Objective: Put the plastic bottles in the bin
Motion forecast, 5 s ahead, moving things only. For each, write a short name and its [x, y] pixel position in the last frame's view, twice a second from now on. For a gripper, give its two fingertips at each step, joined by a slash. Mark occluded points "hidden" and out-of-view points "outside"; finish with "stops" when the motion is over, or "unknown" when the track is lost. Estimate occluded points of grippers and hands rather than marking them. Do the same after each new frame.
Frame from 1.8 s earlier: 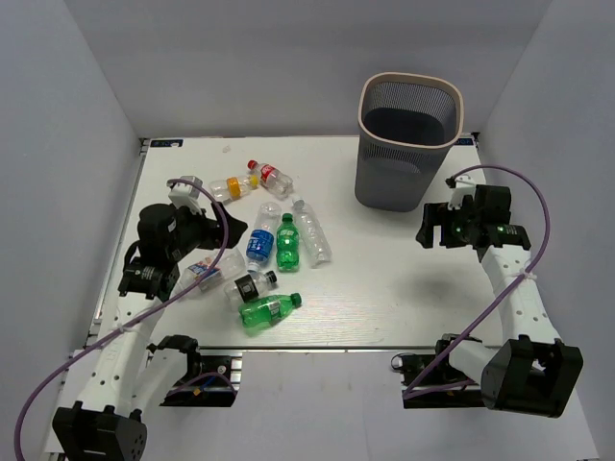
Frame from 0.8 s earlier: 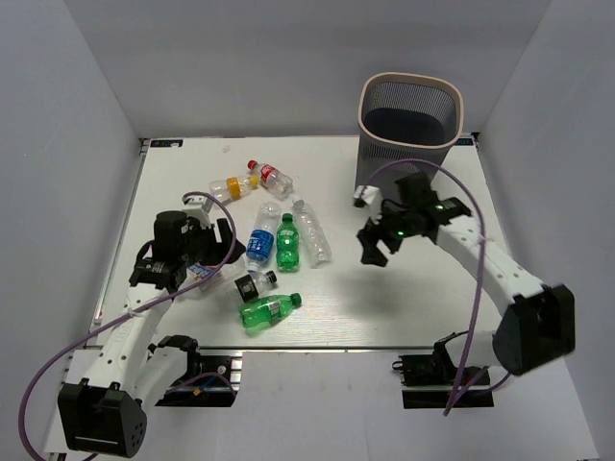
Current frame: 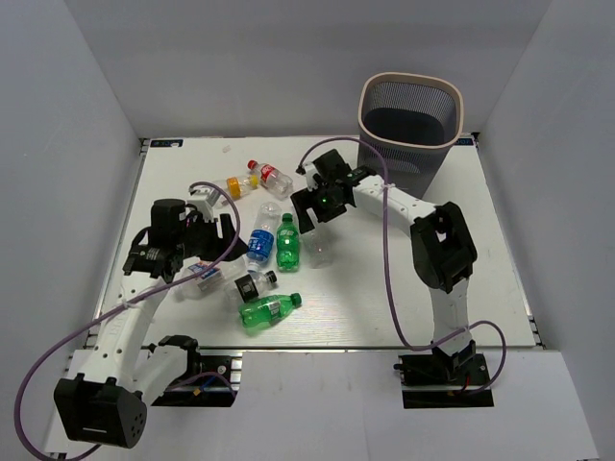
clear unlabeled bottle: [312, 232] [314, 231] [317, 231] [327, 154] [384, 87] [401, 132] [400, 163] stops
small green bottle: [287, 243] [287, 243] [287, 243] [287, 243] [287, 242] [287, 241] [290, 242] [295, 244] [314, 215] [355, 135] [398, 104]
robot's left gripper: [230, 246]/[249, 248] [239, 255]/[257, 257] [247, 255]/[267, 260] [265, 241]/[285, 247] [288, 229]/[307, 232] [288, 227]/[310, 231] [282, 237]/[302, 240] [284, 244]/[308, 249] [292, 245]/[312, 249] [344, 135]/[367, 139] [397, 87]/[417, 93]
robot's right gripper: [301, 231]/[322, 220] [304, 234]/[322, 223] [306, 232]/[320, 220] [309, 162]/[326, 147] [379, 70]/[409, 62] [400, 105]/[434, 98] [408, 146]/[444, 138] [390, 189]/[420, 176] [396, 205]/[404, 200] [385, 282]/[385, 280] [381, 292]/[382, 287]

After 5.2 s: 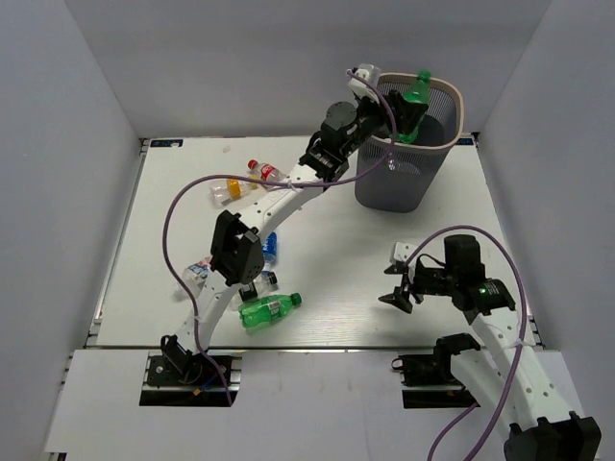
small green bottle: [413, 107] [412, 160] stops
wide green bottle: [268, 310] [268, 310] [268, 310] [267, 310] [278, 301] [340, 239] [366, 114] [392, 140] [399, 157] stops
black-label bottle: [250, 287] [250, 287] [250, 287] [250, 287] [250, 287] [250, 287] [250, 287] [250, 287] [250, 287] [255, 291] [312, 231]
robot's left gripper: [399, 98]/[426, 104] [352, 87]/[385, 98] [230, 218]/[263, 219] [215, 252]/[250, 251] [223, 254]/[258, 257] [248, 251]/[276, 270] [256, 267]/[277, 290] [250, 266]/[271, 290] [250, 273]/[270, 297] [257, 280]/[269, 293] [318, 219]/[330, 234]
robot's right gripper: [378, 297]/[384, 272] [359, 302]/[353, 272] [312, 309]/[299, 284] [291, 311]/[282, 293] [301, 299]/[297, 288] [366, 250]/[369, 238] [367, 137]/[379, 128] [393, 124]/[417, 118] [398, 137]/[430, 128] [411, 162]/[422, 159] [404, 215]/[407, 213]

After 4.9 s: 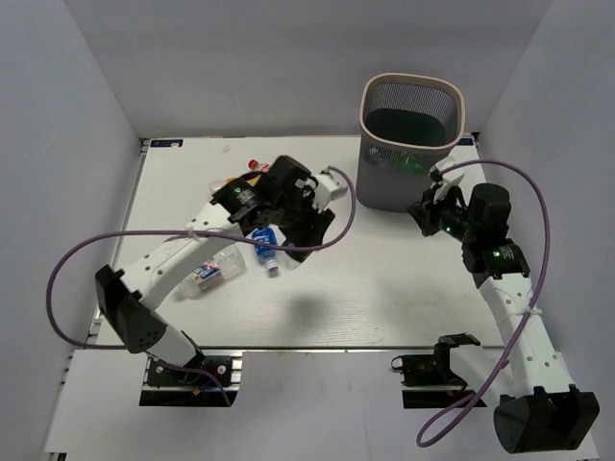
wide green bottle: [399, 157] [406, 151] [406, 151] [406, 151] [406, 151] [406, 151] [406, 151] [406, 151] [406, 151] [407, 148] [408, 146]
black-label bottle: [301, 247] [369, 156] [390, 134] [386, 156] [386, 156] [386, 156] [386, 156] [386, 156] [386, 156] [387, 153] [388, 151]
blue-label bottle: [263, 239] [263, 239] [263, 239] [263, 239] [263, 239] [269, 233] [289, 213] [327, 141] [382, 98] [424, 86] [434, 77]
robot's left gripper: [308, 232]/[321, 247] [385, 121]/[400, 135] [394, 83]/[422, 91] [357, 86]/[391, 96] [191, 179]/[228, 173] [197, 236]/[233, 231] [206, 249]/[243, 249] [224, 239]/[256, 254] [225, 231]/[250, 252] [223, 227]/[246, 249] [211, 227]/[234, 249]
robot's right gripper: [407, 206]/[407, 206] [394, 266]/[394, 266] [387, 286]/[392, 274] [363, 270]/[368, 257] [283, 238]/[298, 228] [253, 230]/[274, 222] [263, 232]/[268, 229] [314, 125]/[324, 118] [372, 88]/[388, 82] [415, 78]/[432, 77] [424, 69]/[441, 69]

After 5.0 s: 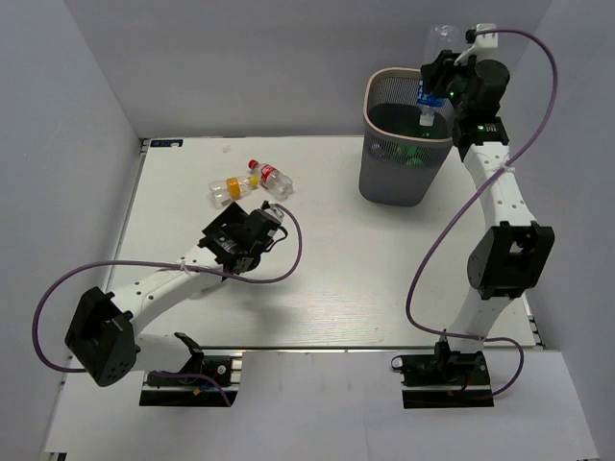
blue-label bottle: [435, 75] [416, 96] [404, 120] [404, 159] [404, 164] stops
large clear bottle with blue and orange label: [209, 274] [209, 274] [209, 274] [209, 274] [219, 275] [270, 167] [347, 97] [376, 86] [397, 133] [385, 138] [381, 137]
robot's left gripper: [211, 227]/[235, 248] [204, 235]/[226, 258] [205, 240]/[225, 263] [213, 251]/[233, 274] [228, 258]/[245, 275] [280, 133]/[302, 151] [353, 65]/[369, 79] [371, 60]/[382, 70] [380, 84]/[396, 91] [241, 114]/[278, 125] [212, 231]/[245, 228]
robot's right gripper: [426, 66]/[442, 66] [402, 98]/[415, 96] [391, 107]/[402, 105] [387, 112]/[408, 108] [402, 121]/[424, 114] [414, 181]/[419, 177] [404, 234]/[404, 234] [399, 252]/[404, 245] [391, 257]/[408, 233] [340, 247]/[346, 226] [272, 199]/[289, 182]

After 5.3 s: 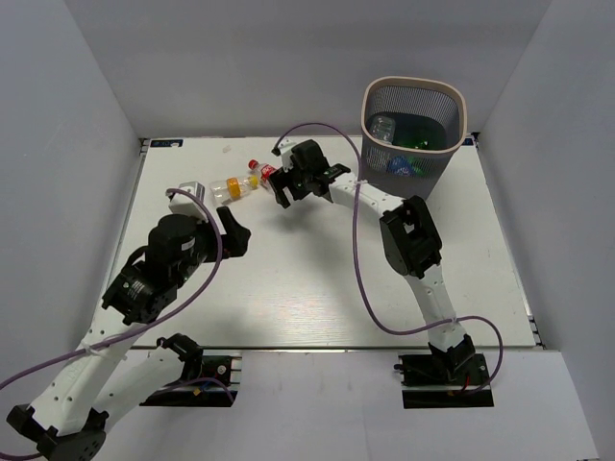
red-label cola bottle: [272, 179] [270, 180] [269, 181] [269, 176] [298, 115] [359, 102] [417, 114] [432, 158] stops
yellow-capped bottle: [233, 188] [232, 189] [231, 190] [230, 190] [230, 190] [230, 190] hidden [232, 194] [232, 194] [232, 196] [248, 186]
robot's left gripper: [216, 234]/[249, 231] [222, 234]/[254, 231] [223, 234]/[256, 232] [225, 238]/[257, 236] [218, 241]/[252, 236] [228, 223]/[261, 218] [237, 186]/[270, 180] [232, 164]/[261, 176] [224, 175]/[245, 194] [228, 182]/[247, 198] [233, 187]/[248, 197]
robot's right gripper: [278, 200]/[298, 185] [275, 201]/[294, 187] [273, 196]/[291, 183] [273, 197]/[286, 187] [300, 144]/[315, 128] [354, 129]/[377, 117] [400, 133]/[433, 125] [423, 144]/[428, 143] [418, 201]/[418, 201] [412, 230]/[413, 230] [410, 237]/[411, 237]

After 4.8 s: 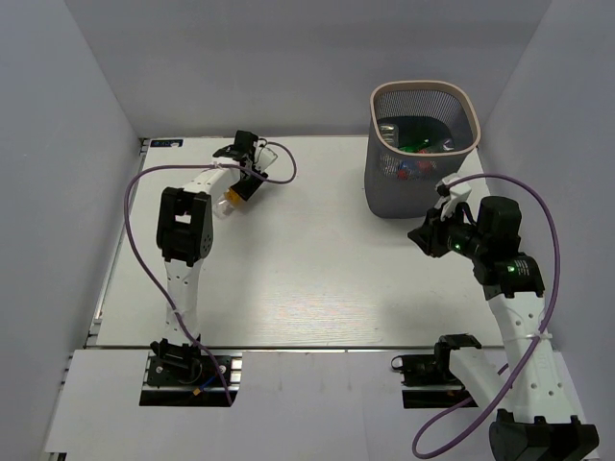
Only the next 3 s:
yellow-capped bottle: [233, 198] [264, 173] [318, 100] [386, 97] [397, 118] [398, 144] [399, 165]
robot's left gripper: [230, 186]/[244, 198] [265, 167]/[281, 174] [321, 73]/[334, 88] [393, 78]/[399, 89] [411, 91]/[419, 98] [407, 95]/[425, 103] [326, 111]/[352, 134]
robot's right gripper: [409, 233]/[413, 230] [405, 251]/[408, 248] [398, 270]/[398, 270] [400, 269]/[400, 269] [402, 268]/[402, 268] [396, 275]/[413, 258] [403, 264]/[430, 248]

